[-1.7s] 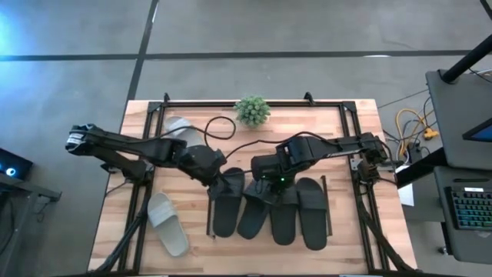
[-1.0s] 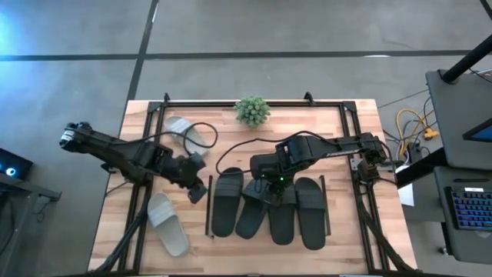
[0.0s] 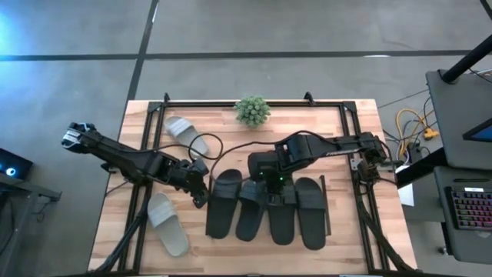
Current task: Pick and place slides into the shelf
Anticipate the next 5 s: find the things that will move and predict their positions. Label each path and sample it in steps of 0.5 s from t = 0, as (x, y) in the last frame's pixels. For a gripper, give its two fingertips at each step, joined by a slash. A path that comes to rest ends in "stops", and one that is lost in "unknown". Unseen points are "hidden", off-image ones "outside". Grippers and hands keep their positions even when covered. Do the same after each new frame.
black slide sandal: (224, 204) (226, 203) (228, 202) (228, 202) (228, 202) (229, 203) (233, 204) (236, 204) stops
black slide sandal: (252, 207) (255, 204) (258, 201) (258, 201) (258, 201) (259, 201) (264, 202) stops
black slide sandal: (281, 209) (284, 209) (287, 209) (287, 209) (287, 209) (288, 209) (293, 209) stops
black slide sandal: (311, 213) (313, 213) (315, 213) (315, 213) (315, 213) (316, 213) (321, 214) stops
small shoe rack: (268, 209) (271, 209) (273, 209) (273, 209) (273, 209) (274, 209) (278, 209) stops
robot's right gripper: (265, 194)/(266, 188) (272, 191)/(274, 185) (274, 188)/(275, 182) (246, 208)/(247, 201) (233, 229)/(233, 222) (229, 232)/(229, 226) (238, 230)/(238, 225) (242, 230)/(242, 225) (236, 238)/(236, 232) (237, 240)/(238, 235) (265, 216)/(266, 211)

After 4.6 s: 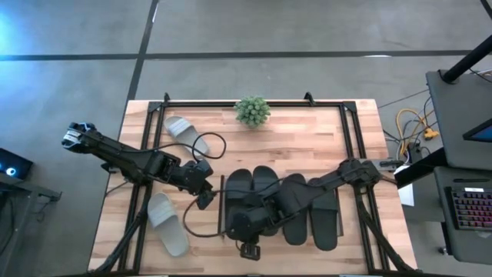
robot's left gripper: (214, 186)/(217, 193) (214, 187)/(217, 193) (214, 187)/(217, 193) (214, 187)/(217, 193) (214, 187)/(217, 193) (214, 187)/(217, 193) (197, 184)/(198, 191) (191, 188)/(192, 194) (163, 213)/(164, 221) (158, 216)/(163, 227) (160, 212)/(165, 222)
robot's right gripper: (237, 237)/(238, 232) (265, 216)/(266, 211) (262, 234)/(263, 228) (264, 195)/(266, 191) (266, 177)/(269, 173) (265, 173)/(268, 170) (259, 172)/(261, 168) (260, 185)/(263, 181) (261, 187)/(263, 183) (263, 177)/(266, 173) (263, 175)/(265, 171)

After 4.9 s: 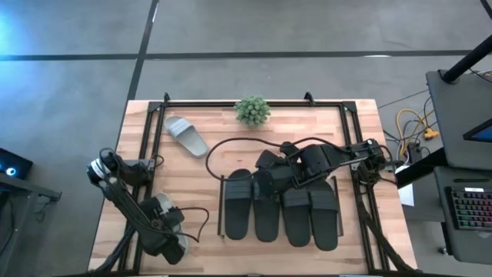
light grey slide sandal: (170, 225) (171, 222) (173, 218) (181, 213) (189, 208) (194, 206) (196, 210) (198, 214) (194, 213) (206, 208) (214, 215)
robot's left gripper: (159, 215)/(164, 225) (159, 211)/(161, 214) (166, 209)/(166, 209) (171, 198)/(171, 198) (184, 191)/(184, 191) (195, 188)/(195, 188) (201, 183)/(201, 183) (197, 195)/(197, 195) (193, 197)/(193, 197) (205, 189)/(205, 189) (216, 196)/(216, 196)
robot's right gripper: (263, 175)/(265, 171) (263, 175)/(265, 171) (259, 184)/(261, 180) (237, 194)/(239, 190) (218, 188)/(220, 181) (216, 198)/(219, 188) (219, 206)/(221, 196) (228, 192)/(228, 179) (228, 189)/(227, 175) (229, 201)/(227, 187) (230, 205)/(227, 191)

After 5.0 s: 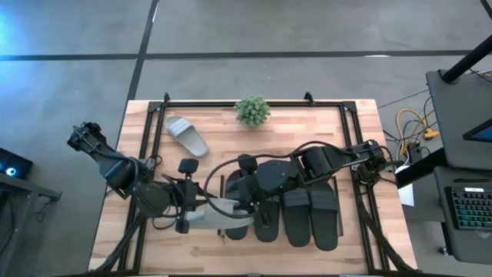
light grey slide sandal: (214, 215) (214, 210) (216, 206) (237, 228) (263, 264) (272, 271) (280, 273) (279, 264) (277, 260) stops
robot's left gripper: (216, 196)/(216, 196) (212, 192)/(212, 192) (209, 195)/(209, 198) (201, 182)/(200, 198) (190, 185)/(190, 200) (196, 187)/(196, 202) (197, 184)/(198, 198) stops
robot's right gripper: (230, 205)/(227, 191) (230, 198)/(230, 198) (238, 194)/(238, 194) (252, 204)/(252, 203) (287, 266)/(287, 265) outside (303, 275)/(304, 275) (292, 261)/(292, 261) (292, 262)/(292, 262) (292, 263)/(292, 262) (295, 268)/(299, 255)

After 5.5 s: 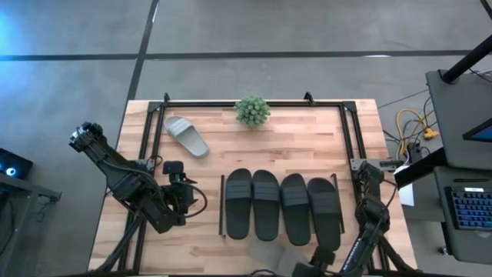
light grey slide sandal: (280, 259) (280, 259) (281, 259) (281, 259) (281, 257) (278, 253) (274, 248) (271, 244) (269, 241) stops
robot's left gripper: (197, 183)/(198, 198) (197, 183)/(198, 198) (197, 183)/(198, 198) (197, 183)/(198, 198) (197, 183)/(198, 198) (197, 183)/(198, 198) (197, 183)/(198, 198) (197, 183)/(198, 198) (198, 187)/(198, 202) (191, 220)/(191, 221) (206, 246)/(206, 246)
robot's right gripper: outside/(309, 265) outside/(304, 271) outside outside outside (294, 267)/(294, 267) (279, 252)/(279, 252) (279, 267)/(280, 267) outside (260, 275)/(261, 275) (268, 267)/(268, 267)

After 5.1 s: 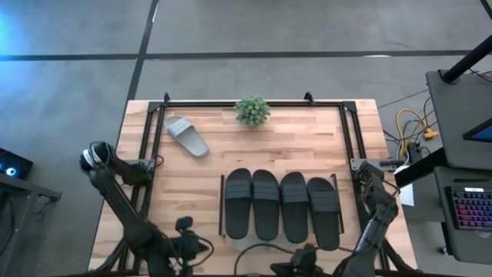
black slide sandal: (238, 204) (238, 204) (242, 203) (245, 203) (248, 205) (249, 207) (249, 207) (249, 207) (250, 209) stops
black slide sandal: (266, 205) (266, 205) (269, 203) (273, 203) (276, 205) (277, 206) (277, 206) (277, 206) (277, 208) stops
black slide sandal: (294, 207) (294, 207) (298, 206) (301, 205) (304, 206) stops
black slide sandal: (324, 213) (324, 213) (327, 212) (330, 211) (334, 211) stops
small shoe rack: (281, 208) (281, 208) (284, 207) (288, 206) (291, 208) (292, 209) stops
robot's left gripper: (209, 250)/(209, 250) (230, 265)/(230, 265) (239, 251)/(239, 251) (239, 246)/(239, 247) (246, 259)/(246, 259) (241, 263)/(241, 263) (231, 264)/(231, 264) (241, 254)/(241, 254) (247, 269)/(247, 269) (235, 265)/(235, 265) (236, 261)/(236, 261)
robot's right gripper: (272, 267)/(272, 267) (283, 275)/(283, 274) (286, 273)/(286, 273) (287, 269)/(287, 269) (287, 269)/(287, 268) (289, 270)/(289, 270) outside outside outside outside outside

